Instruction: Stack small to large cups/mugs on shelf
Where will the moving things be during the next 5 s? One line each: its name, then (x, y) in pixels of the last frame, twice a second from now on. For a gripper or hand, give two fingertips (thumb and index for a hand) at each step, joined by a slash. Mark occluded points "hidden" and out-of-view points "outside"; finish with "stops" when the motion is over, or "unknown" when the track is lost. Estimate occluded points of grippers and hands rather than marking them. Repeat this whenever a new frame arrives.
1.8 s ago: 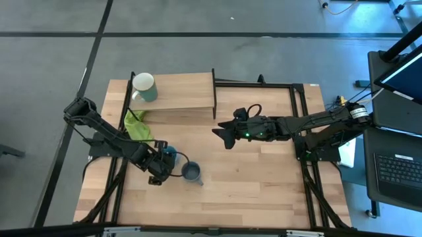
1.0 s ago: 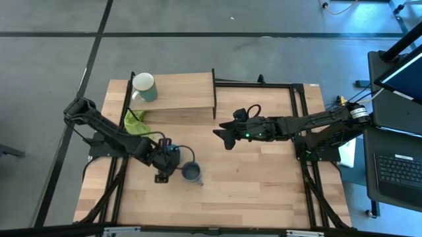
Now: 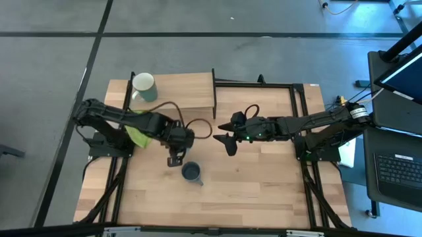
light blue mug: (181, 142) hidden (171, 86) stops
robot's left gripper: (183, 148)/(183, 149) (177, 117)/(177, 118) (175, 94)/(175, 95) (175, 88)/(175, 89) (174, 91)/(174, 92) (174, 89)/(175, 93) (174, 84)/(175, 88) (177, 130)/(177, 135) (181, 159)/(183, 163) (182, 163)/(185, 166) (182, 164)/(185, 167)

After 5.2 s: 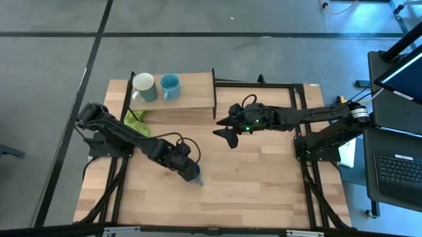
gray mug: (192, 172) (192, 174) (191, 172) (193, 139) (196, 114) (199, 89) (198, 87) stops
human hand: outside outside outside outside outside (160, 236)/(164, 230) (160, 234)/(165, 228) (154, 233)/(163, 224) (153, 233)/(162, 223) (154, 232)/(162, 220) (150, 233)/(154, 222)
robot's left gripper: (183, 166)/(186, 168) (185, 167)/(187, 169) (189, 164)/(189, 164) (193, 121)/(193, 121) (193, 84)/(193, 85) (202, 75)/(202, 75) (199, 77)/(199, 77) (198, 73)/(198, 73) stops
robot's right gripper: (213, 132)/(216, 124) (214, 133)/(218, 125) (216, 134)/(220, 126) (217, 134)/(223, 126) (217, 136)/(223, 129) stops

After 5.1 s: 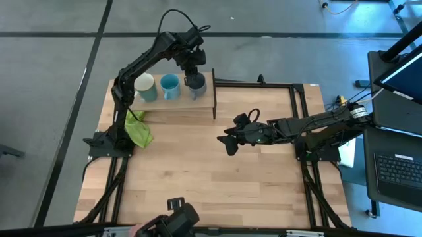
human hand: (148, 233)/(152, 223) (156, 232)/(164, 217) outside outside outside outside outside outside outside outside outside
robot's left gripper: (197, 74)/(197, 75) (199, 74)/(199, 76) (196, 70)/(197, 74) (184, 67)/(185, 73) (163, 100)/(164, 105) (169, 135)/(169, 140) (172, 152)/(172, 155) (170, 155)/(170, 158) stops
robot's right gripper: (218, 138)/(224, 132) (218, 139)/(224, 132) (217, 138)/(224, 131) (224, 112)/(225, 98) (253, 116)/(254, 102) (259, 138)/(255, 125) (264, 152)/(257, 140) (263, 157)/(257, 145) (258, 162)/(254, 152) stops

